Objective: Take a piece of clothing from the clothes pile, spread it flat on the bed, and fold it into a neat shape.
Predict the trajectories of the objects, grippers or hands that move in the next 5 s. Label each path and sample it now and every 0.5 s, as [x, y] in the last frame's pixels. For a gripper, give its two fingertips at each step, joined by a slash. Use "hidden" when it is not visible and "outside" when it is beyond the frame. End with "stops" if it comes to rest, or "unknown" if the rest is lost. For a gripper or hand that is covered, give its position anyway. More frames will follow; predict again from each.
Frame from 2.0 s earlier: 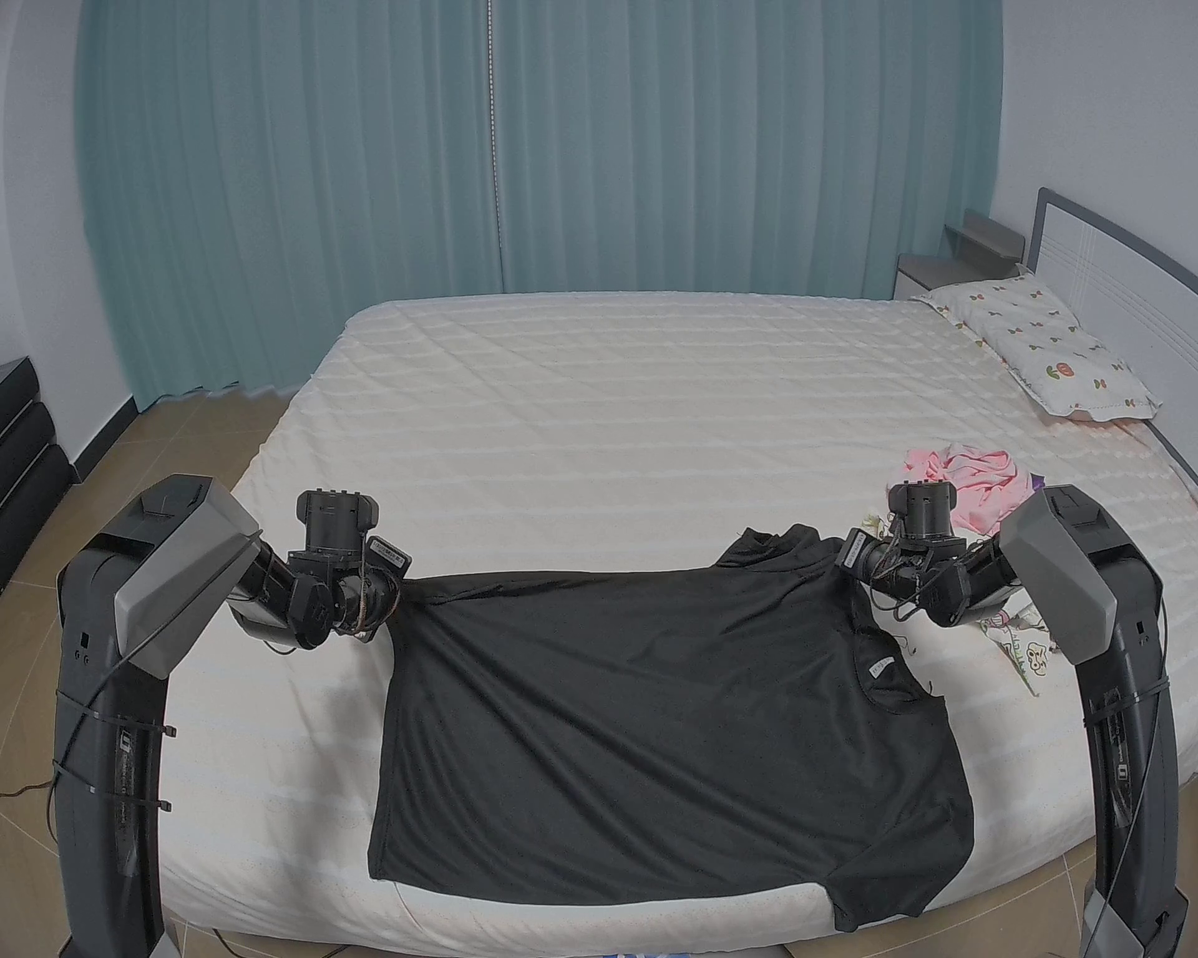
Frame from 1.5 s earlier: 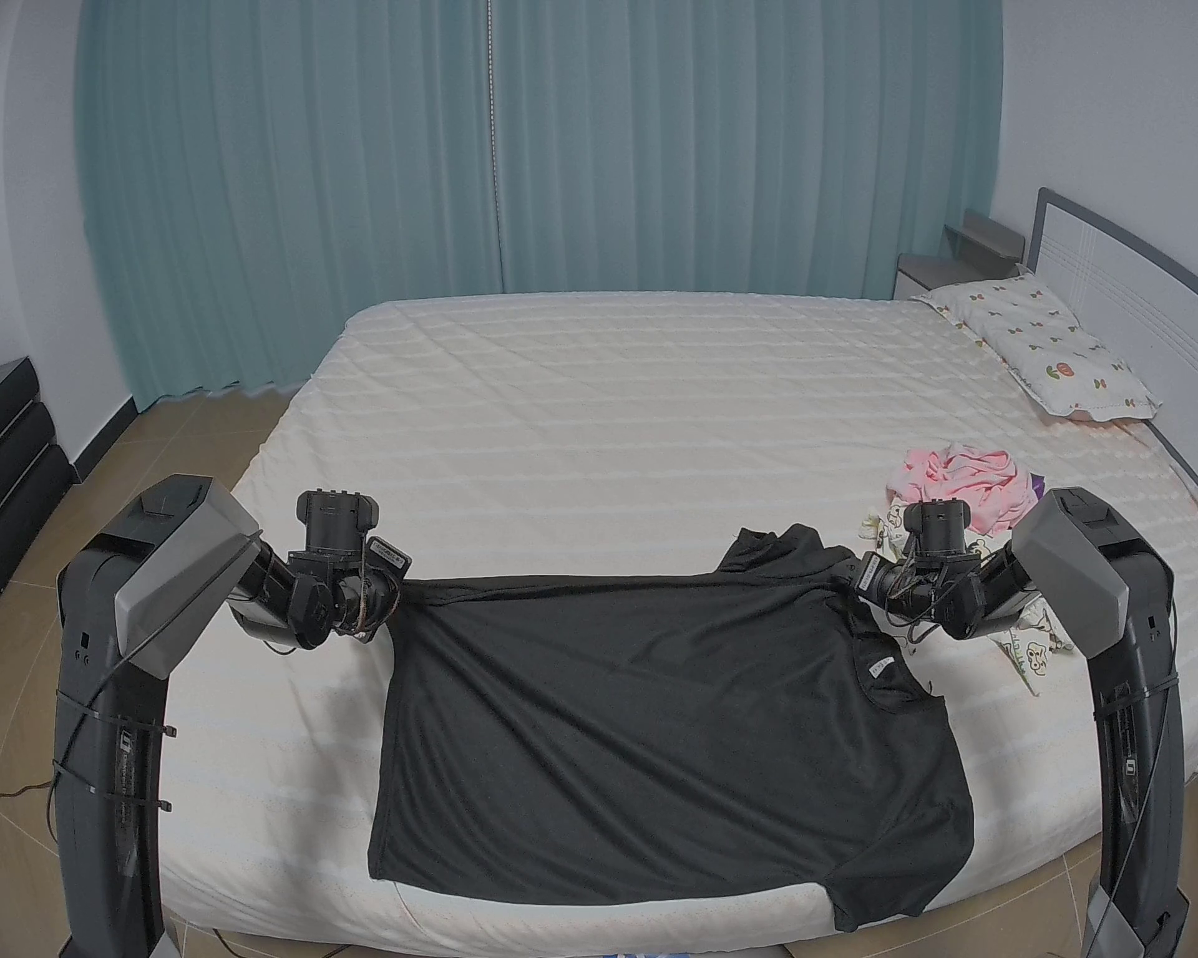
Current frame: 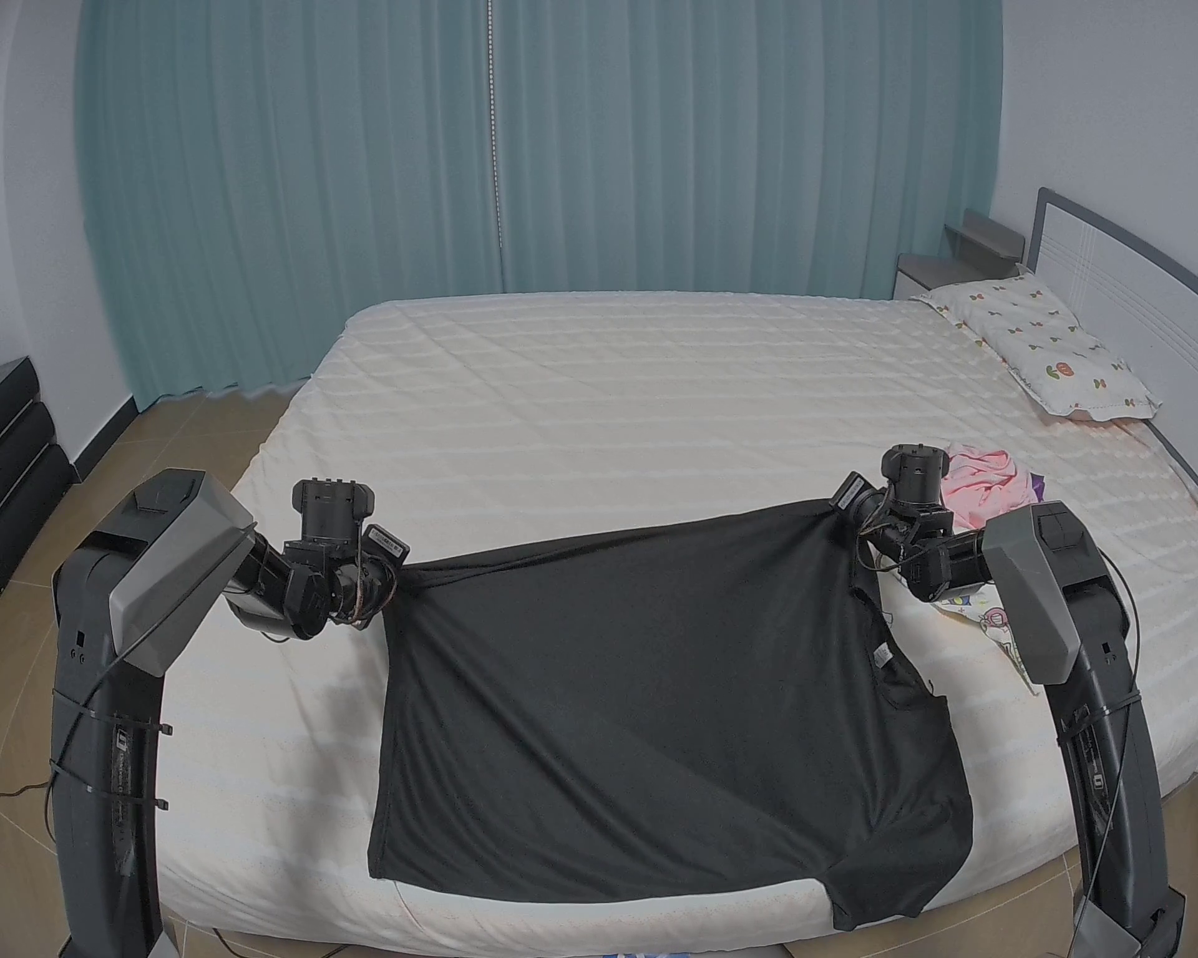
black T-shirt: [674, 713] [667, 697] [665, 694] [665, 700] [665, 693] [665, 666] stops
robot's left gripper: [389, 566]/[391, 562] [387, 546]/[390, 542] [382, 579]/[411, 539] [358, 587]/[399, 529] [336, 660]/[379, 598] [344, 749]/[397, 691] [362, 758]/[420, 705] [384, 753]/[390, 749] [359, 790]/[363, 788] [359, 793]/[363, 790] [365, 782]/[368, 779]
robot's right gripper: [850, 485]/[853, 488] [849, 468]/[852, 471] [827, 490]/[861, 515] [834, 493]/[882, 530] [863, 545]/[914, 585] [908, 587]/[948, 641] [914, 606]/[950, 662] [908, 626]/[947, 678] [910, 654]/[952, 698] [907, 678]/[952, 712] [900, 701]/[943, 735]

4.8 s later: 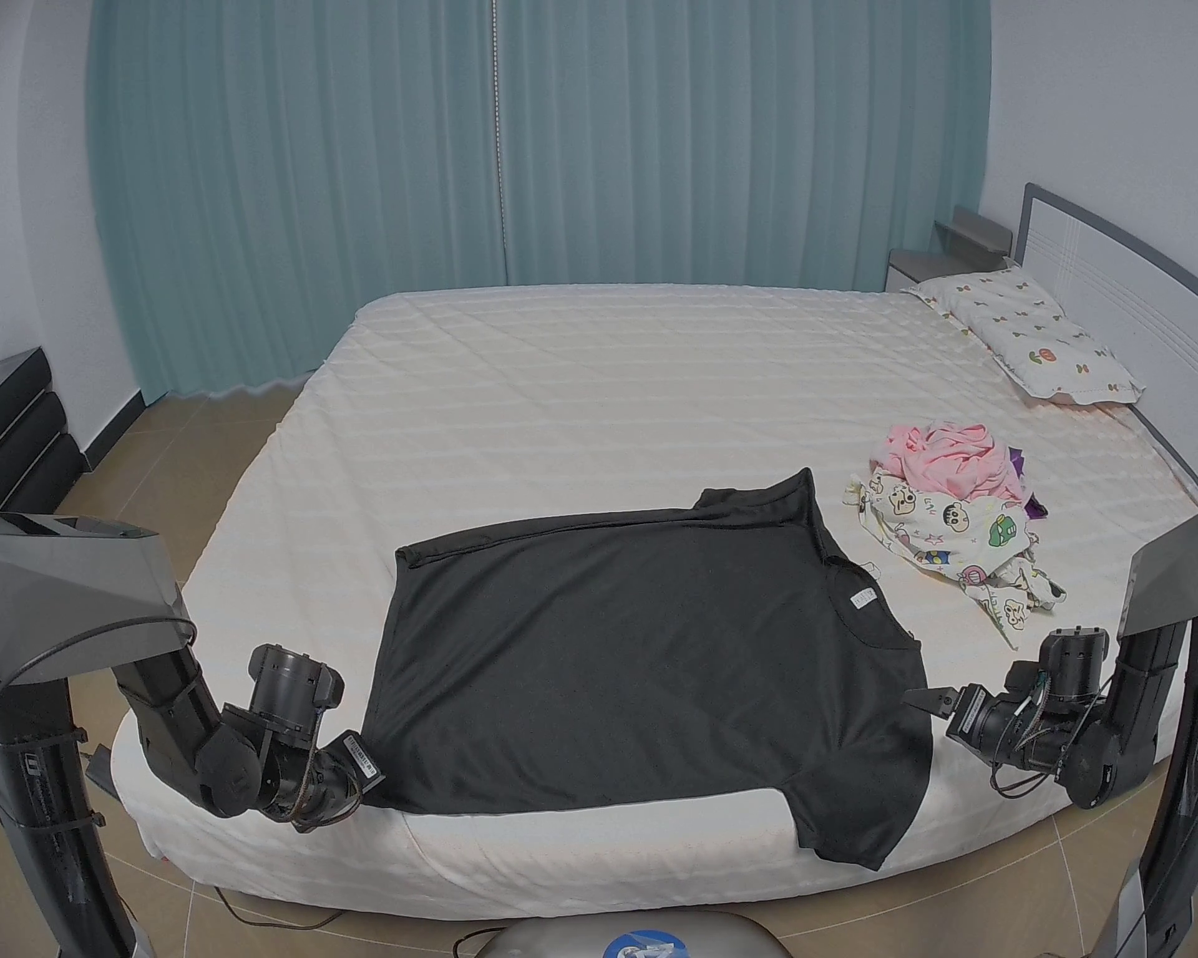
robot's right gripper: [908, 694]/[950, 728] [887, 702]/[932, 733] [897, 719]/[907, 725] [913, 690]/[916, 692] [899, 673]/[930, 695] [890, 711]/[930, 724] [889, 720]/[916, 728] [916, 706]/[919, 707] [893, 686]/[922, 699] [885, 736]/[926, 740] [890, 734]/[902, 735]

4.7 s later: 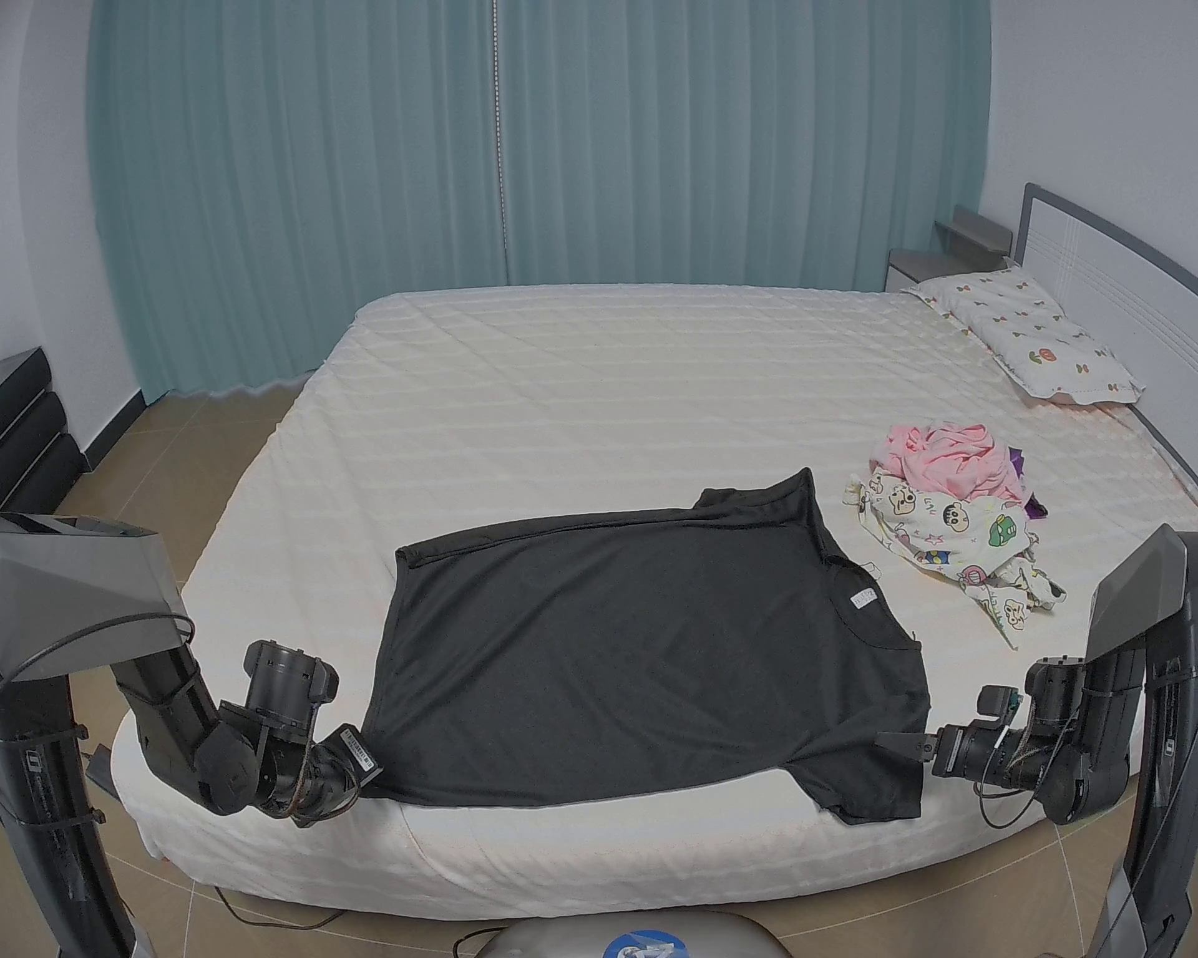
black T-shirt: [661, 653] [661, 653] [665, 651] [665, 653] [663, 669] [655, 702] [653, 711] [651, 689] [647, 685] stops
robot's left gripper: [364, 780]/[368, 777] [364, 778]/[368, 775] [358, 764]/[361, 761] [344, 766]/[347, 764] [323, 792]/[327, 790] [310, 843]/[315, 842] [311, 843]/[316, 842] [319, 757]/[324, 755] [335, 733]/[339, 730] [345, 720]/[349, 717] [343, 718]/[347, 716]
robot's right gripper: [881, 730]/[922, 734] [906, 734]/[908, 734] [926, 731]/[928, 732] [955, 742]/[956, 743] [964, 768]/[965, 768] [973, 799]/[975, 798] [978, 793]/[979, 793] [962, 741]/[963, 740] [934, 706]/[936, 706] [912, 695]/[914, 695] [908, 698]/[910, 698]

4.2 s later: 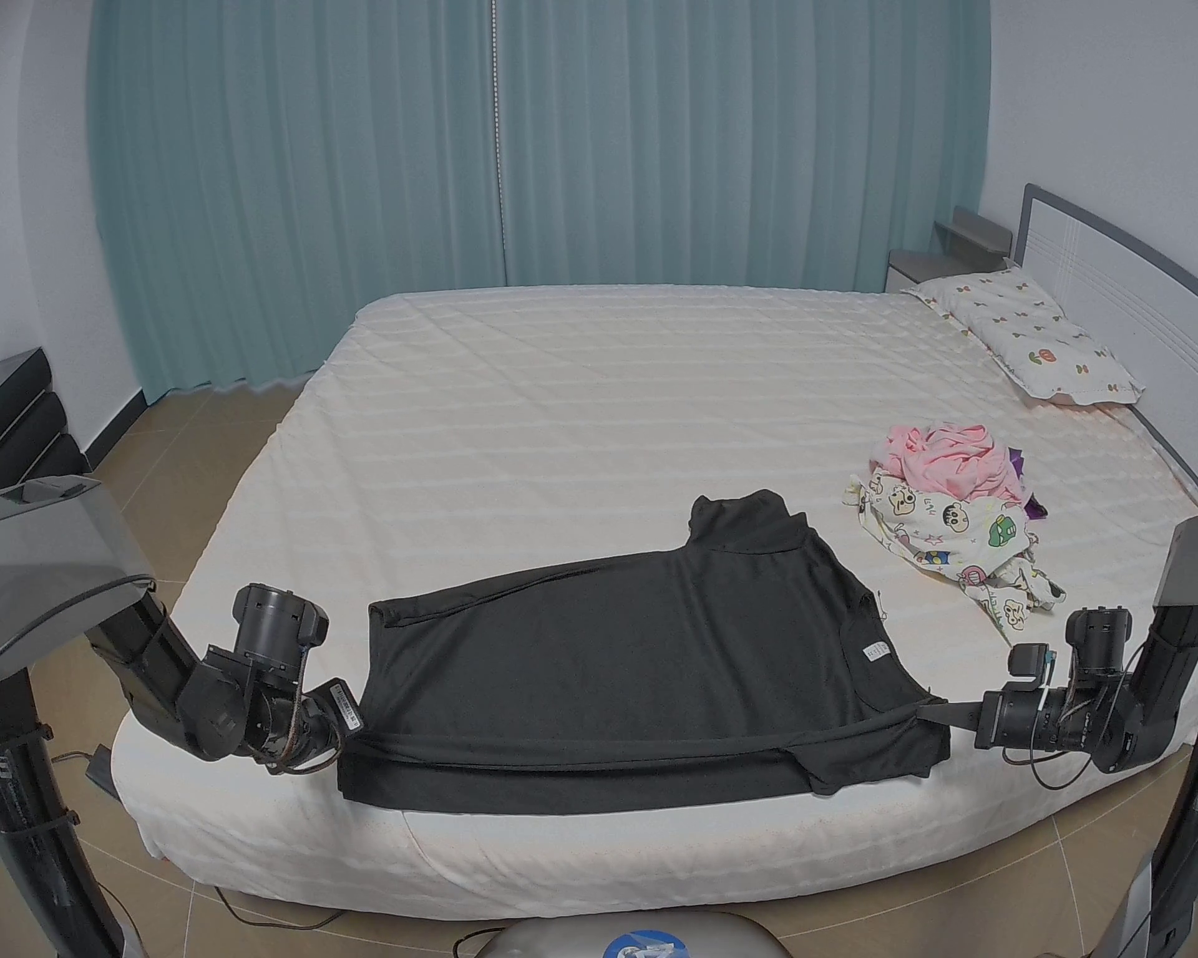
robot's left gripper: [338, 730]/[342, 728] [349, 711]/[353, 709] [345, 699]/[349, 697] [358, 695]/[372, 684] [330, 712]/[387, 652] [329, 738]/[378, 668] [333, 751]/[381, 683] [354, 763]/[412, 702] [371, 757]/[430, 699] [354, 716]/[394, 644] [345, 726]/[382, 651]
robot's right gripper: [921, 705]/[923, 705] [910, 693]/[911, 693] [907, 699]/[909, 699] [892, 664]/[922, 674] [922, 649]/[949, 673] [957, 641]/[988, 682] [928, 663]/[962, 701] [917, 669]/[952, 706] stops

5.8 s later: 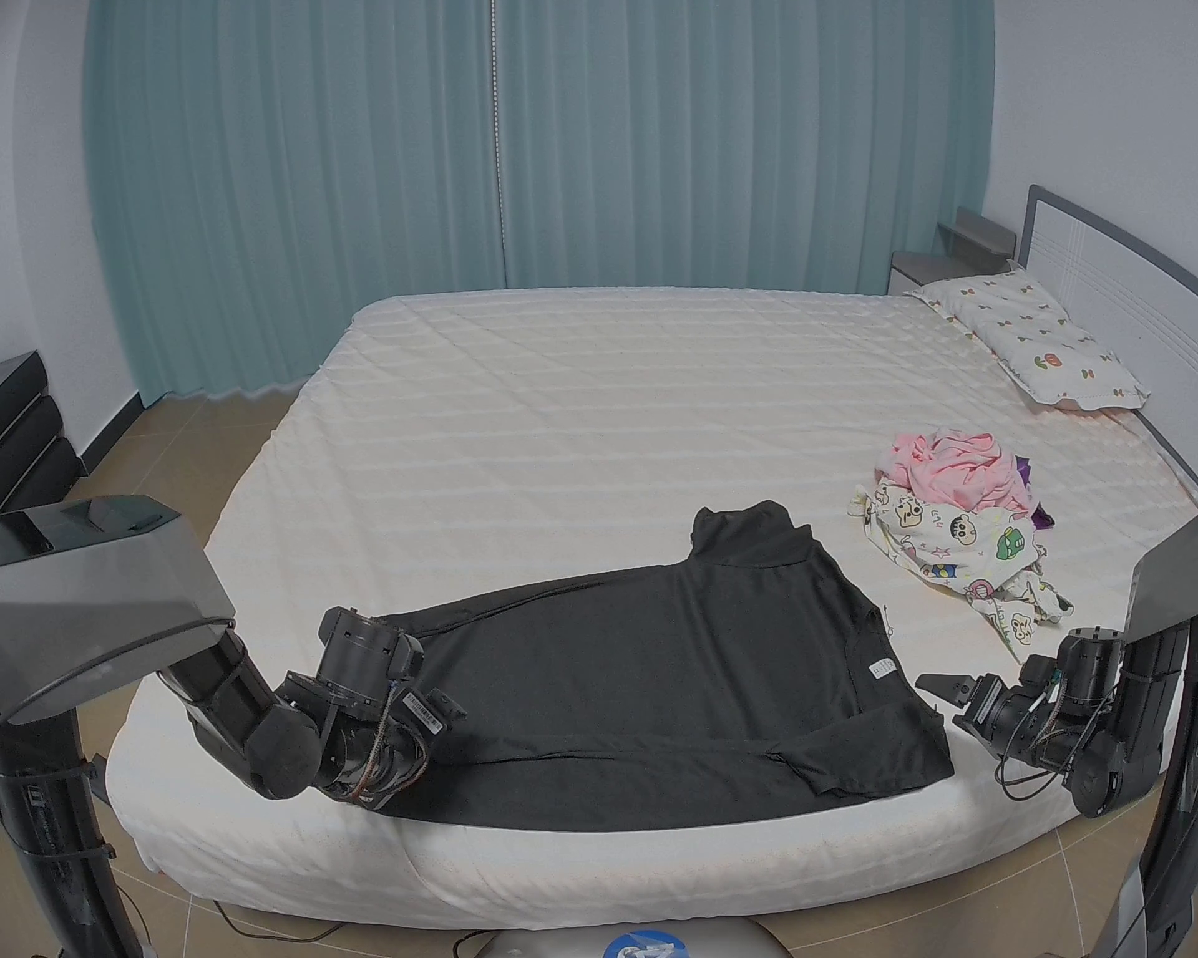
robot's left gripper: [401, 780]/[461, 716] [386, 763]/[450, 702] [406, 770]/[475, 708] [404, 768]/[470, 711] [389, 704]/[433, 633] [361, 676]/[394, 601] [338, 714]/[379, 644] [338, 723]/[379, 653] stops
robot's right gripper: [923, 676]/[958, 714] [923, 677]/[958, 715] [921, 681]/[956, 719] [920, 684]/[955, 721] [919, 680]/[955, 718] [918, 683]/[953, 720] [897, 687]/[937, 721] [880, 670]/[925, 695] [864, 680]/[898, 694] [899, 660]/[901, 661] [903, 645]/[905, 646]

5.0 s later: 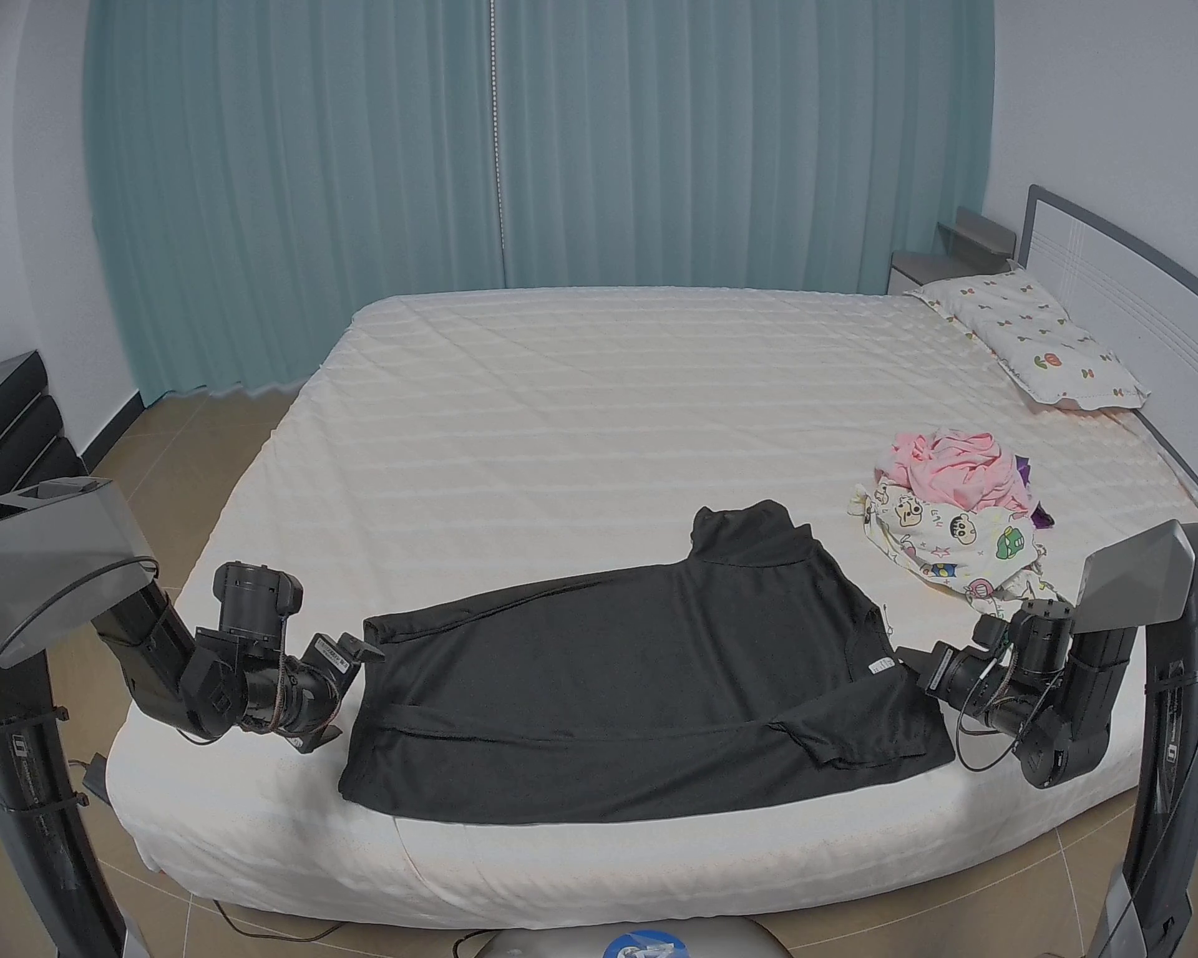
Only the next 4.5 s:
robot's left gripper: [341, 727]/[383, 658] [341, 729]/[403, 681] [378, 732]/[445, 687] [394, 723]/[398, 721] [373, 731]/[376, 728] [346, 746]/[350, 743] [331, 759]/[335, 756] [335, 756]/[340, 753] [346, 716]/[350, 713] [363, 702]/[367, 700]
robot's right gripper: [903, 645]/[905, 646] [903, 654]/[905, 655] [899, 657]/[901, 659] [897, 658]/[899, 659] [900, 654]/[902, 655] [915, 646]/[917, 648] [939, 646]/[941, 648] [936, 660]/[938, 661] [907, 640]/[909, 641] [893, 638]/[895, 639]

